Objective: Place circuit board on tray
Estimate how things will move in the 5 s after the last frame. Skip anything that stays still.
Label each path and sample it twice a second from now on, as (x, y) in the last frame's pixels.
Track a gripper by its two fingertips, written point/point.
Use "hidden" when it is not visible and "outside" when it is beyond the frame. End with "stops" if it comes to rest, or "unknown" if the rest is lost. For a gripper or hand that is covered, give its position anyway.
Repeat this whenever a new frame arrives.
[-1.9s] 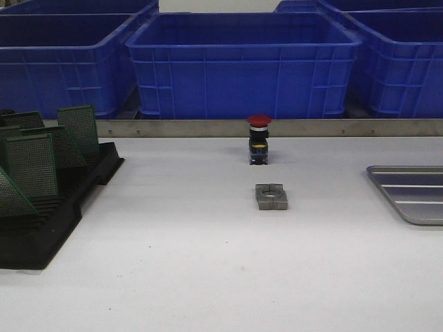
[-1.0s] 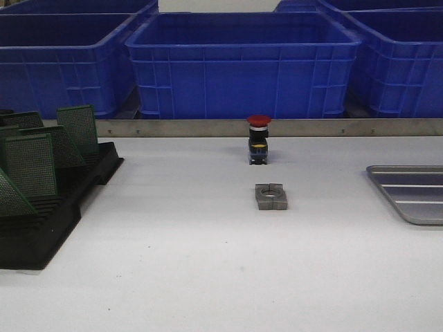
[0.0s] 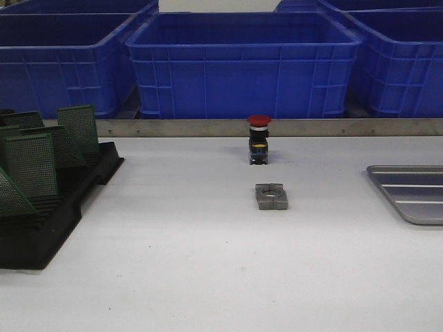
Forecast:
green perforated circuit board: (4, 191) (4, 191) (4, 191) (4, 188) (3, 138) (163, 137) (195, 133) (208, 132) stops
robot's left gripper: outside outside outside outside outside (154, 124)/(153, 125) (205, 120)/(205, 120) stops
robot's right gripper: outside outside outside outside outside outside outside outside outside (305, 125)/(340, 112) (235, 140)/(268, 120)

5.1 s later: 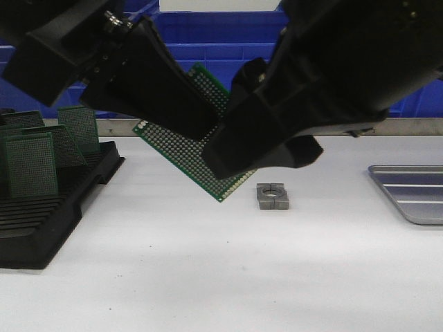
green perforated circuit board: (208, 132) (202, 137) (215, 133) (361, 116) (429, 158) (442, 172) (441, 178) (440, 189) (440, 193) stops
robot's left gripper: (205, 120)/(205, 120) (203, 124)/(203, 125) (203, 80)/(212, 99) (167, 51)/(176, 65) (168, 52)/(176, 65) (169, 53)/(176, 67) (169, 53)/(176, 66) (153, 41)/(160, 55) (29, 61)/(13, 93) outside outside
robot's right gripper: (225, 144)/(258, 125) (227, 145)/(241, 136) (236, 145)/(236, 145) (375, 123)/(375, 123) outside (425, 167)/outside (428, 154)/outside outside outside outside outside

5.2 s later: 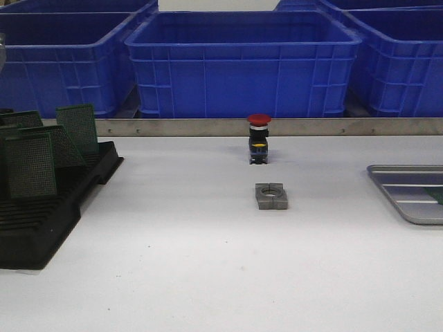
green perforated circuit board: hidden hidden (1, 160) (52, 144) (116, 123) (180, 102) (192, 99) (192, 99) (263, 119) (349, 145) (418, 171)
robot's left gripper: outside outside outside (19, 74)/(19, 74) (156, 71)/(156, 71) (184, 68)/(184, 68) (184, 68)/(184, 68) (191, 62)/(190, 63) (174, 13)/(175, 18) outside outside
robot's right gripper: outside outside outside outside (350, 53)/(380, 45) (269, 106)/(289, 92) (218, 106)/(243, 102) (222, 115)/(223, 115) (278, 114)/(279, 114) (438, 140)/(439, 140) (419, 158)/outside

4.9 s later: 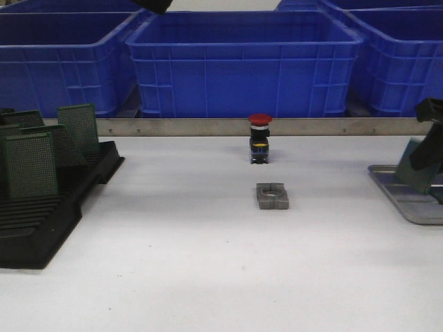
green perforated circuit board: (417, 166) (420, 186) (420, 194) stops
robot's right gripper: (429, 160)/(442, 165) (417, 158)/outside outside outside outside outside outside outside outside outside outside

